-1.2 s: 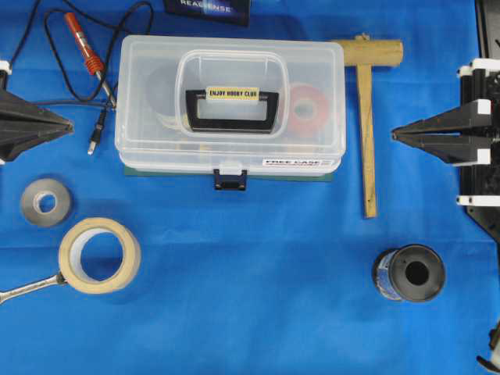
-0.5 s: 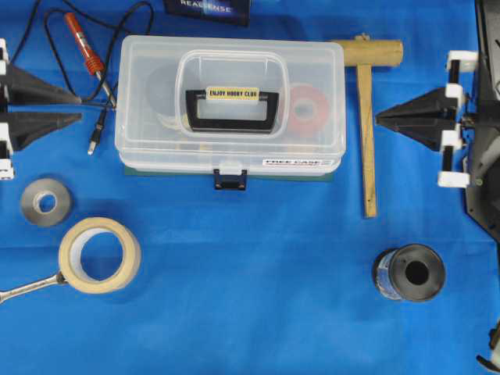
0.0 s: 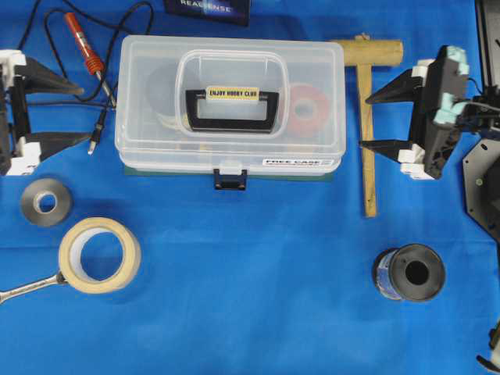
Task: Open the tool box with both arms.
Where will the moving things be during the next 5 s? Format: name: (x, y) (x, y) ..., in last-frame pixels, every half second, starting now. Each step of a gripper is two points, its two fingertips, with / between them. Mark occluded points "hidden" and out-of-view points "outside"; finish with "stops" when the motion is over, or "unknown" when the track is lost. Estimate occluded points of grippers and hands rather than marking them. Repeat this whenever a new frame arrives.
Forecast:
translucent plastic tool box: (230, 106) (230, 106) (230, 106) (230, 104) (231, 102) (232, 97) (233, 92) (235, 88) stops
robot's left gripper: (81, 85)/(91, 139) (112, 85)/(123, 136) (112, 86)/(123, 136) (111, 80)/(122, 133) (108, 72)/(120, 126) (101, 54)/(116, 108) (96, 18)/(118, 71) outside/(125, 33) outside/(122, 4) outside outside
robot's right gripper: (360, 147)/(372, 97) (342, 143)/(354, 94) (337, 142)/(349, 93) (341, 135)/(353, 85) (344, 125)/(359, 74) (344, 111)/(360, 59) (349, 77)/(371, 27) (356, 43)/outside (356, 11)/outside outside outside

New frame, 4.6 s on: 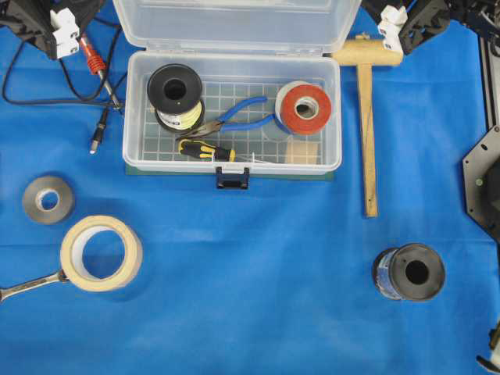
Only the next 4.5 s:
robot's left gripper: outside outside outside/(78, 32) (78, 69)/(88, 127) (74, 93)/(78, 152) (57, 115)/(56, 173) stops
robot's right gripper: outside outside (375, 33)/outside (354, 148)/(361, 90) (364, 163)/(369, 105) (400, 172)/(404, 115) stops

